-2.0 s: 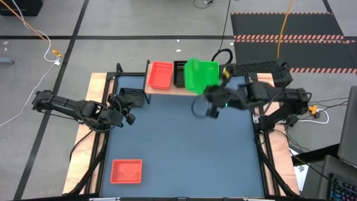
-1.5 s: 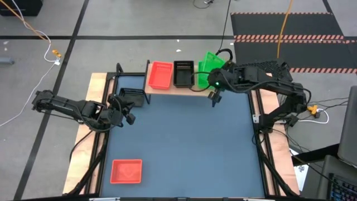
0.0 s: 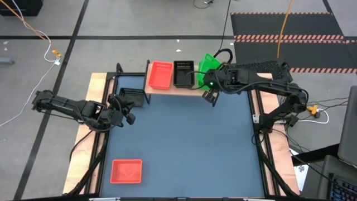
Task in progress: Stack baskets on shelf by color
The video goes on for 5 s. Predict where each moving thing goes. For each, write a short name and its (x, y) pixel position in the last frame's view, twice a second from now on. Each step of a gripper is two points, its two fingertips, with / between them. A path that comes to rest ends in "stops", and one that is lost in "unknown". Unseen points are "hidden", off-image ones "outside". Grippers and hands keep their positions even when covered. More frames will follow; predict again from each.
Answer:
green plastic basket: (210, 69) (206, 71) (207, 73) (208, 75) stops
robot's left gripper: (134, 103)/(135, 104) (134, 103)/(135, 104) (134, 103)/(135, 104) (134, 103)/(135, 104) (134, 103)/(135, 104) (129, 100)/(130, 102) (126, 97)/(128, 98) (127, 101)/(128, 102) (127, 100)/(128, 101) (127, 100)/(128, 101) (131, 102)/(133, 104)
robot's right gripper: (210, 82)/(210, 81) (208, 82)/(208, 82) (212, 82)/(213, 82) (214, 84)/(215, 82) (205, 85)/(207, 80) (162, 108)/(161, 102) (135, 116)/(134, 111) (140, 113)/(138, 106) (140, 112)/(139, 105) (143, 112)/(142, 108) (159, 134)/(157, 129)

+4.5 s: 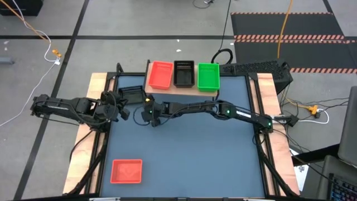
black plastic basket: (132, 95) (131, 95) (131, 95) (131, 95) (135, 107) (148, 130) (153, 137) (156, 138) (167, 110) (179, 74) (184, 68)
robot's left gripper: (127, 100)/(128, 101) (131, 102)/(133, 104) (132, 100)/(136, 104) (132, 100)/(133, 103) (138, 112)/(138, 112) (142, 142)/(142, 142) (150, 146)/(150, 147) (153, 146)/(152, 148) (150, 129)/(149, 135) (142, 120)/(143, 125) (142, 118)/(144, 123)
robot's right gripper: (143, 112)/(142, 108) (159, 134)/(157, 129) (189, 122)/(188, 116) (198, 120)/(198, 115) (199, 124)/(198, 118) (184, 138)/(182, 134) (167, 147)/(162, 141) (167, 147)/(163, 142) (169, 143)/(169, 143) (179, 91)/(179, 91) (183, 82)/(183, 81)

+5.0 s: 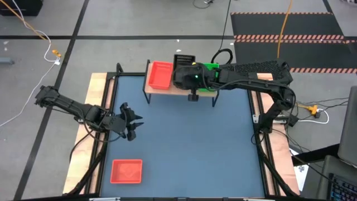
red plastic basket: (127, 171) (127, 171) (127, 171) (127, 171) (127, 167) (132, 148) (136, 128) (143, 99) (160, 59) (162, 64) (161, 74)
robot's left gripper: (142, 118)/(144, 123) (143, 119)/(144, 124) (136, 123)/(137, 128) (132, 124)/(133, 128) (132, 123)/(133, 128) (132, 122)/(134, 126) (131, 113)/(133, 118) (117, 97)/(120, 101) stops
robot's right gripper: (183, 82)/(183, 81) (184, 80)/(185, 75) (163, 132)/(161, 124) (147, 162)/(142, 158) (143, 167)/(138, 164) (143, 163)/(142, 163) (150, 150)/(150, 150) (152, 114)/(152, 114) (158, 78)/(158, 78) (162, 79)/(162, 79) (161, 83)/(162, 80)

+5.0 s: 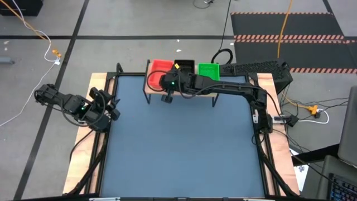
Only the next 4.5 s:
robot's left gripper: (117, 96)/(121, 100) (134, 106)/(137, 111) (141, 111)/(142, 116) (135, 108)/(136, 112) (137, 111)/(138, 115) stops
robot's right gripper: (161, 83)/(162, 80) (174, 103)/(174, 96) (216, 122)/(215, 118) (224, 123)/(224, 121) (223, 125)/(223, 124) stops

